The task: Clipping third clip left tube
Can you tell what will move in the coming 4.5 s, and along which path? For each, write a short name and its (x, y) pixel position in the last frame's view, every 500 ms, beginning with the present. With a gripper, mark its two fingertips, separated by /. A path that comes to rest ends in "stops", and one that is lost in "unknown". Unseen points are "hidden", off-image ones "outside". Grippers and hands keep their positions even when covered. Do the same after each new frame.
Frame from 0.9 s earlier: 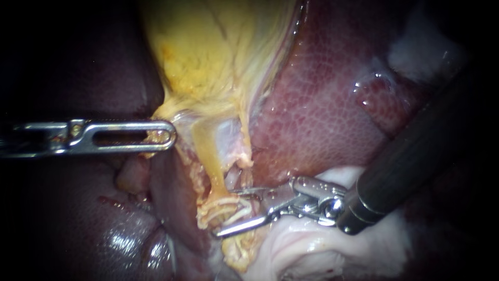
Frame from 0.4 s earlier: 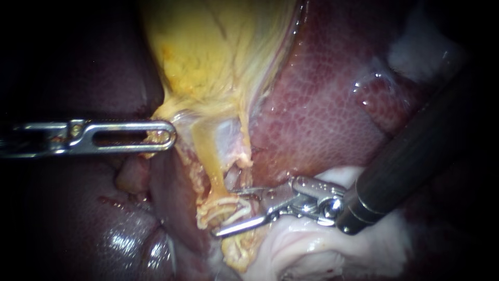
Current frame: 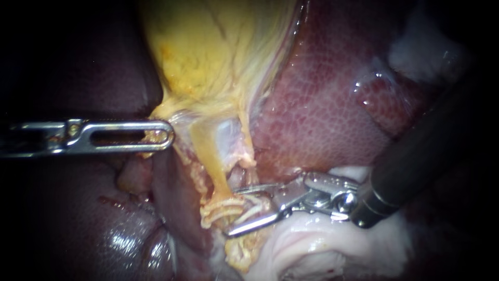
white surgical clip: (243, 209) (255, 193) (241, 191) (236, 199) (225, 204) (206, 203) (207, 196) (208, 190) (207, 187) (210, 182)
yellowish duct tube: (219, 176) (219, 176) (218, 176) (217, 177) (212, 177) (203, 176) (204, 175) (211, 173) (212, 172) (219, 172)
right gripper: (224, 191)/(227, 233) (232, 176)/(239, 215) (221, 174)/(224, 214) (212, 181)/(220, 224) (200, 186)/(209, 230) (181, 186)/(188, 226) (181, 179)/(189, 219) (181, 173)/(189, 212) (180, 173)/(186, 205) (186, 179)/(187, 187)

